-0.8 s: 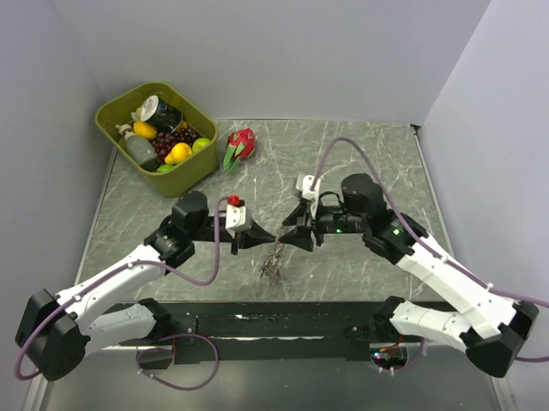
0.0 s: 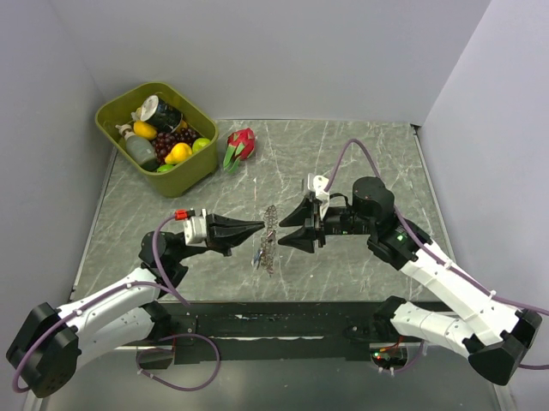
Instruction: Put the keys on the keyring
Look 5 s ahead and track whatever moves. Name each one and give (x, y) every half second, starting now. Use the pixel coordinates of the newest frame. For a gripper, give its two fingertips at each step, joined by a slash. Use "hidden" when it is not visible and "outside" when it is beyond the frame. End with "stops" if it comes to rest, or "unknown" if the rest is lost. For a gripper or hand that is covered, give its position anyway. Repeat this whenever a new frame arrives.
large metal keyring with keys: (269, 240) (269, 237) (264, 235) (261, 235) (263, 237) (274, 233) (292, 199) (287, 223) (282, 239) stops
robot's left gripper: (264, 224)/(264, 224) (263, 222)/(263, 222) (263, 222)/(263, 222) (263, 222)/(263, 222) (262, 224)/(262, 224) (277, 216)/(277, 216) (298, 182)/(298, 182) (272, 249)/(273, 250) (264, 216)/(277, 239) (230, 209)/(253, 218) (204, 210)/(230, 210)
robot's right gripper: (277, 241)/(279, 224) (269, 240)/(270, 229) (264, 233)/(264, 232) (264, 237)/(266, 228) (274, 239)/(279, 214) (278, 248)/(287, 216) (288, 248)/(301, 218) (284, 252)/(297, 225) (281, 251)/(294, 225) (292, 227)/(314, 212) (318, 209)/(345, 203)

